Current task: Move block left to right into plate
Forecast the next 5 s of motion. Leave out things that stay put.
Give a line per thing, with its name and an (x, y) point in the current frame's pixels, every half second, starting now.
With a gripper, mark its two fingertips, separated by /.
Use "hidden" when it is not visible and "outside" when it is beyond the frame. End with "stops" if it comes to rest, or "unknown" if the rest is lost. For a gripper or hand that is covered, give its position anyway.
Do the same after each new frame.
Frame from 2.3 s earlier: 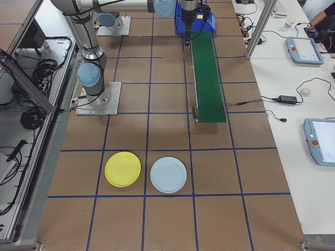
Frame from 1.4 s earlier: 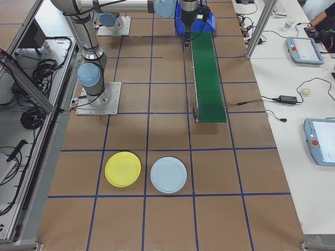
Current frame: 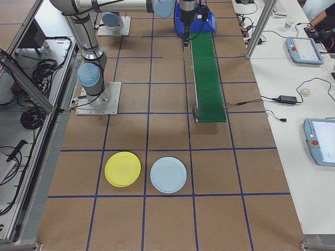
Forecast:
purple block: hidden hidden hidden hidden hidden (202, 26) (202, 31) (202, 36) (202, 39) (203, 42) (203, 45)
robot's left gripper: (192, 10)/(191, 17) (189, 19)/(188, 24) (188, 20)/(188, 22) (192, 10)/(192, 12) (199, 14)/(199, 16) (203, 25)/(204, 29) (201, 27)/(204, 34) (204, 17)/(206, 23) (204, 8)/(206, 15) (203, 11)/(204, 18) (203, 19)/(204, 23)

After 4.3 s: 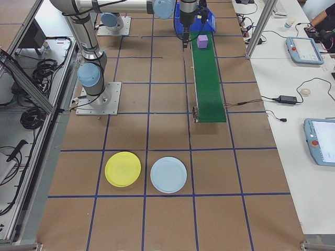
purple block: (203, 41) (203, 44) (203, 47) hidden hidden hidden hidden (206, 66) (206, 69) (206, 72) (207, 76)
yellow block: (199, 17) hidden hidden hidden hidden (199, 19) (200, 25) (201, 31) hidden hidden hidden
robot's left gripper: (203, 9)/(205, 17) (203, 16)/(204, 21) (203, 21)/(204, 23) (202, 12)/(203, 14) (200, 10)/(200, 12) (201, 19)/(202, 22) (202, 25)/(204, 31) (202, 24)/(205, 31) (198, 8)/(200, 16) outside outside
robot's right gripper: (186, 37)/(185, 48) (185, 39)/(184, 49) (195, 50)/(194, 61) (203, 71)/(202, 83) (209, 77)/(209, 91) (211, 76)/(212, 90) (213, 77)/(214, 91) (214, 72)/(214, 87) (213, 62)/(215, 76) (212, 64)/(213, 77) (211, 66)/(211, 79)

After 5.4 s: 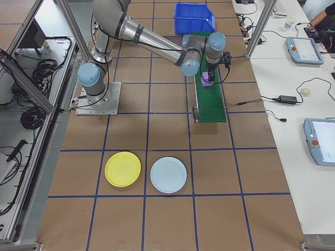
purple block: (207, 79) (208, 83) (207, 90) (196, 121) (184, 152) (176, 171) (173, 173) stops
yellow block: hidden hidden (204, 49) (204, 52) (204, 56) (205, 59) (205, 63) (206, 67) (206, 71) (207, 75) (207, 79)
robot's right gripper: (209, 68)/(210, 81) (208, 76)/(209, 85) (208, 86)/(209, 91) (209, 114)/(211, 120) (188, 153)/(190, 161) (169, 168)/(172, 183) (169, 167)/(172, 185) (177, 155)/(181, 172) (197, 119)/(204, 133) (206, 90)/(211, 103) (208, 74)/(211, 87)

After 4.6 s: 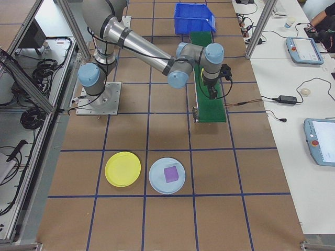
yellow block: (207, 76) (207, 80) (207, 85) (199, 101) (191, 116) (174, 134) (147, 151) (128, 164) (122, 168) stops
robot's right gripper: (206, 86)/(211, 98) (208, 73)/(211, 86) (208, 78)/(210, 90) (209, 89)/(210, 93) (207, 103)/(208, 107) (174, 134)/(175, 139) (138, 152)/(138, 159) (126, 161)/(126, 173) (125, 159)/(125, 177) (127, 159)/(127, 177) (141, 152)/(146, 170)

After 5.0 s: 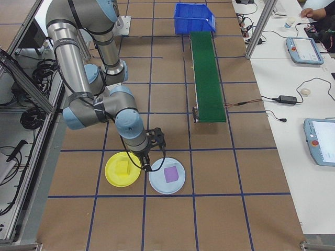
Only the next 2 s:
robot's right gripper: (142, 151)/(147, 169) (158, 117)/(164, 134) (168, 77)/(172, 93) (173, 44)/(175, 57) (177, 29)/(177, 40)

